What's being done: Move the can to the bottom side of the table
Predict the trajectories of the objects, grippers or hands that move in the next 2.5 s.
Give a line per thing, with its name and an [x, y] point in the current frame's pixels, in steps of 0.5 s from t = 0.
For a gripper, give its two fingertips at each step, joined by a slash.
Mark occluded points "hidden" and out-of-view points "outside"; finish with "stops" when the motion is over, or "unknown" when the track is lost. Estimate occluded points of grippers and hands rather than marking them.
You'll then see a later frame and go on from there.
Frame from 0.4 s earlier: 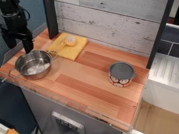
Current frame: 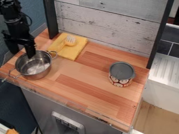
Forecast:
can with gray lid: [122, 74] [122, 74] [122, 74] [121, 75] [117, 76] [101, 78]
black robot gripper: [16, 53]/[30, 58] [57, 40]/[71, 47] [105, 42]/[118, 52] [132, 62]/[147, 74] [127, 69]/[139, 82] [104, 70]/[115, 84]

